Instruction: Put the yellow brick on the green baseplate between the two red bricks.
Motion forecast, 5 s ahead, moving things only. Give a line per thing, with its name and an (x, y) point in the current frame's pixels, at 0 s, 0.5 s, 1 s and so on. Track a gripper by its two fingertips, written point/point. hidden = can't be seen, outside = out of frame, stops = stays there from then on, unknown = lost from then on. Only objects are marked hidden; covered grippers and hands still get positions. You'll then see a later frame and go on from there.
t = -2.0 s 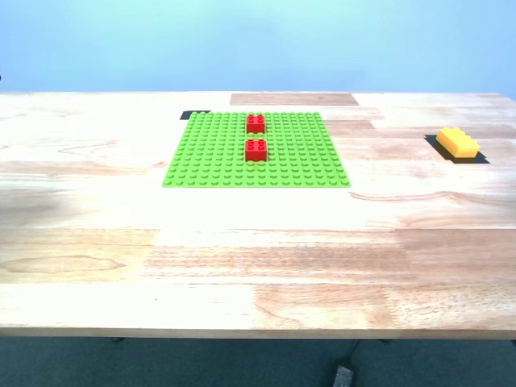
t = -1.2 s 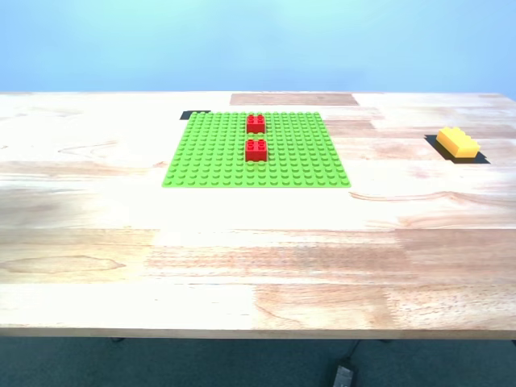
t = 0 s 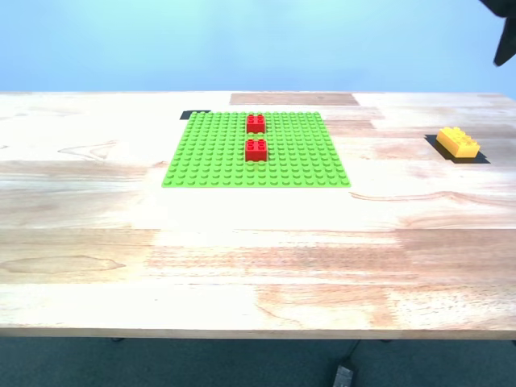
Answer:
yellow brick: (458, 143) (458, 143) (458, 143) (458, 143) (453, 124) (372, 21) (303, 77) (260, 119) (257, 132) stops
black robot gripper: (497, 65)/(514, 69) (458, 106)/(497, 107) (443, 137)/(478, 139) (443, 145)/(472, 142) (442, 127)/(466, 122) (366, 28)/(377, 17) (301, 87)/(305, 74) (260, 129)/(260, 117) (257, 142)/(257, 129) stops

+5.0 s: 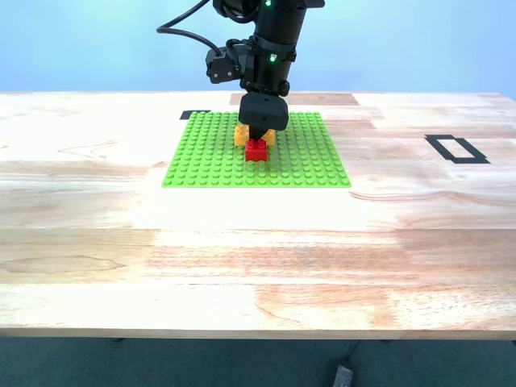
black robot gripper: (254, 143)/(255, 129) (249, 126)/(251, 118) (251, 128)/(252, 122) (253, 131)/(254, 126) (255, 118)/(256, 114) (258, 60)/(260, 57) outside outside outside outside outside

